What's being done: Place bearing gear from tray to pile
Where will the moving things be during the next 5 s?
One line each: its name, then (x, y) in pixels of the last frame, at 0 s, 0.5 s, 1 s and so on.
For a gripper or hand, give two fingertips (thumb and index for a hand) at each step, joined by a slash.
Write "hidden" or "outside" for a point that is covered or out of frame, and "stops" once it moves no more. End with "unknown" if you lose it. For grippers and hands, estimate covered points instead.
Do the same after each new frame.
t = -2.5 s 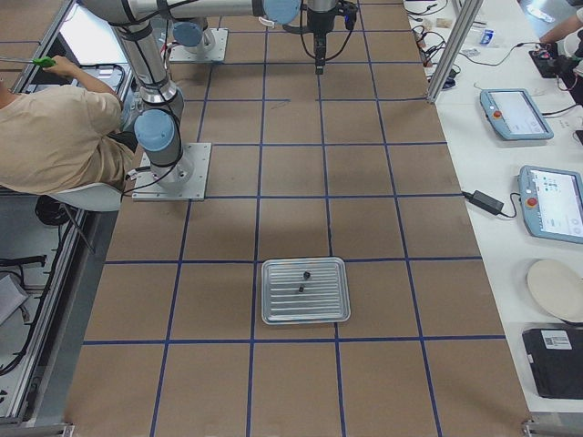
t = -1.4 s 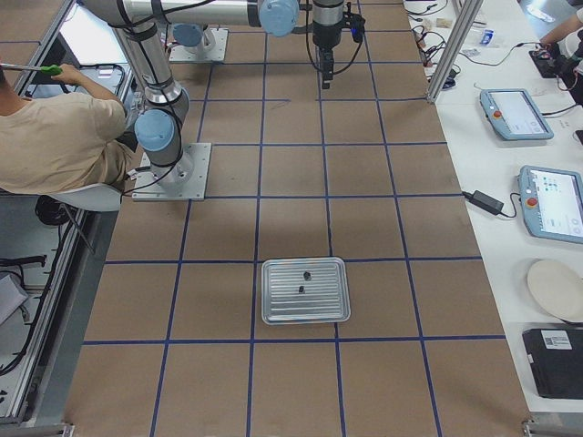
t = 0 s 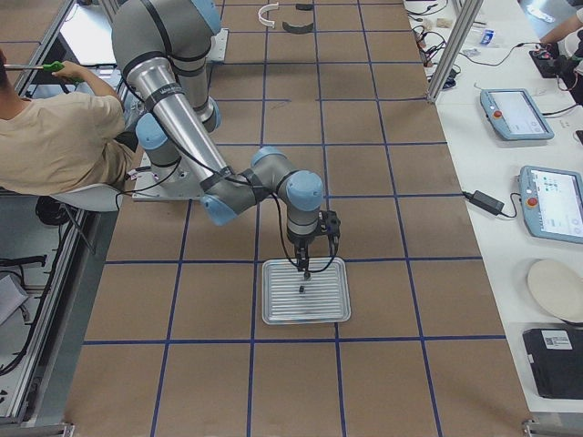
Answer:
small black bearing gear: (302, 290) hidden hidden hidden hidden hidden hidden (341, 142) (323, 120) (305, 97) hidden
human hand on the right: (57, 65)/(51, 73) (54, 66)/(48, 75) (51, 68)/(44, 77) (32, 55)/(28, 64) (5, 33)/(3, 42) outside outside outside outside outside outside
robot's left gripper: outside outside outside outside outside outside outside outside outside outside/(305, 1) outside/(308, 9)
robot's right gripper: (298, 242)/(301, 269) (296, 270)/(300, 297) (300, 274)/(303, 300) (302, 280)/(305, 301) (303, 287)/(304, 295) (308, 280)/(309, 287) (337, 210)/(338, 217) (339, 130)/(339, 135) (316, 91)/(315, 95) (311, 82)/(310, 89) (340, 97)/(341, 114)

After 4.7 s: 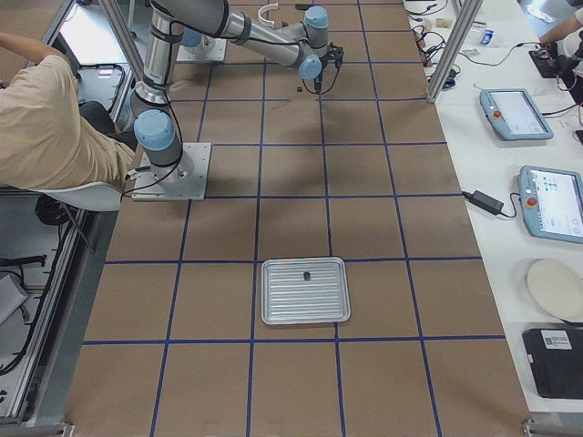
small black bearing gear: (299, 89) hidden (299, 89) (299, 89) (299, 89) (299, 89) (302, 83) (310, 70) (318, 56) (322, 49) hidden
small black bearing gear: (307, 274) (307, 274) (307, 274) hidden hidden hidden hidden hidden hidden hidden (329, 212)
robot's left gripper: outside/(306, 2) (308, 8)/(309, 20) (307, 42)/(305, 54) (302, 63)/(300, 75) (302, 75)/(299, 87) (302, 82)/(300, 92) (301, 86)/(300, 92) (301, 87)/(300, 91) (309, 75)/(309, 78) (327, 25)/(327, 27) (321, 1)/(321, 3)
robot's right gripper: (320, 83)/(319, 93) (348, 112)/(350, 129) (350, 167)/(351, 188) (318, 225)/(320, 250) (304, 254)/(307, 278) (305, 265)/(307, 282) (307, 271)/(309, 284) (307, 271)/(309, 283) (307, 274)/(309, 281) (315, 264)/(316, 271) (338, 199)/(338, 205)

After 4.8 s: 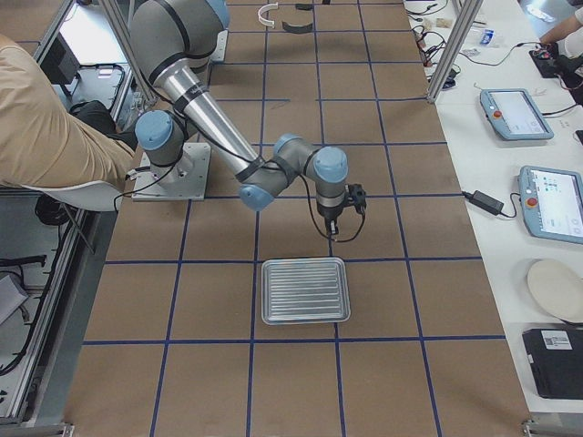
small black bearing gear: (332, 236) (324, 168) (316, 105) (296, 91) stops
human hand on the right: outside outside outside outside outside outside (27, 25)/(30, 36) (60, 30)/(62, 39) (54, 25)/(58, 35) (49, 20)/(54, 31) (44, 17)/(48, 28)
robot's left gripper: (325, 4)/(325, 7) (313, 2)/(313, 4) (306, 10)/(306, 12) (301, 17)/(301, 19) (300, 20)/(301, 22) (301, 17)/(301, 21) (311, 5)/(312, 13) (325, 13)/(325, 24) (318, 44)/(315, 56) (305, 70)/(302, 82) (296, 80)/(292, 92)
robot's right gripper: (330, 228)/(331, 234) (338, 150)/(338, 155) (316, 100)/(315, 104) (297, 85)/(296, 90) (307, 79)/(305, 92) (333, 73)/(333, 90) (339, 59)/(341, 77) (322, 63)/(322, 80) (325, 63)/(327, 80) stops

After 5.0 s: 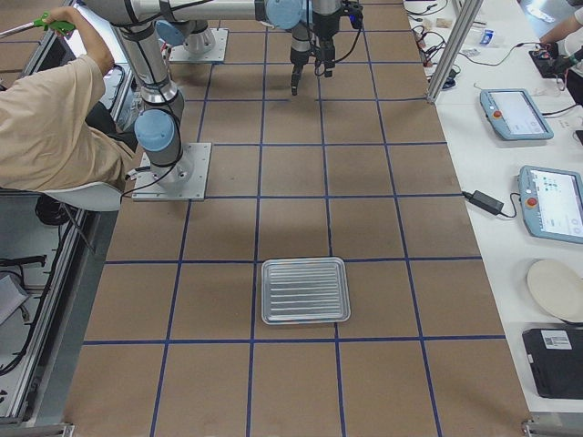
human hand on the right: (44, 17)/(48, 28) (46, 16)/(48, 28) (48, 15)/(48, 27) (56, 13)/(54, 26) (62, 14)/(60, 25) (60, 19)/(58, 29) (58, 24)/(56, 33) outside outside outside outside
robot's left gripper: (296, 80)/(293, 92) (294, 85)/(292, 93) (294, 86)/(291, 94) (293, 88)/(291, 95) (293, 89)/(290, 96) (294, 90)/(293, 93) (311, 66)/(311, 69) (322, 14)/(322, 16) outside/(311, 1) (305, 9)/(305, 11) (301, 14)/(301, 16)
robot's right gripper: (325, 59)/(329, 76) (323, 60)/(327, 77) (321, 63)/(324, 80) (319, 64)/(321, 81) stops

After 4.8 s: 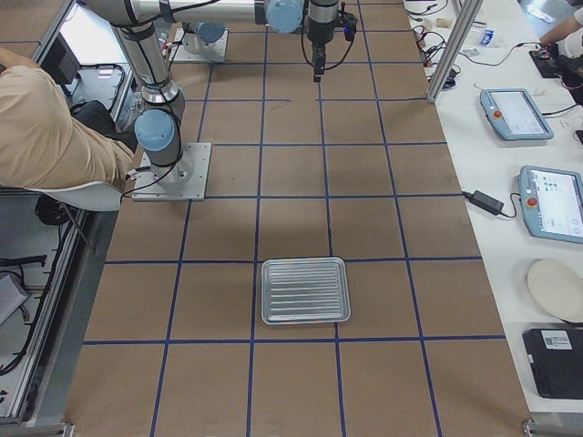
human hand on the right: outside outside (2, 35)/(2, 45) (9, 37)/(8, 46) (23, 42)/(19, 49) (37, 47)/(30, 52) (72, 69)/(70, 75) (113, 97)/(120, 104) outside outside outside
robot's left gripper: (302, 13)/(302, 15) (300, 15)/(300, 17) (299, 16)/(299, 18) (299, 16)/(299, 19) (300, 13)/(300, 17) outside/(312, 2) outside outside outside outside outside

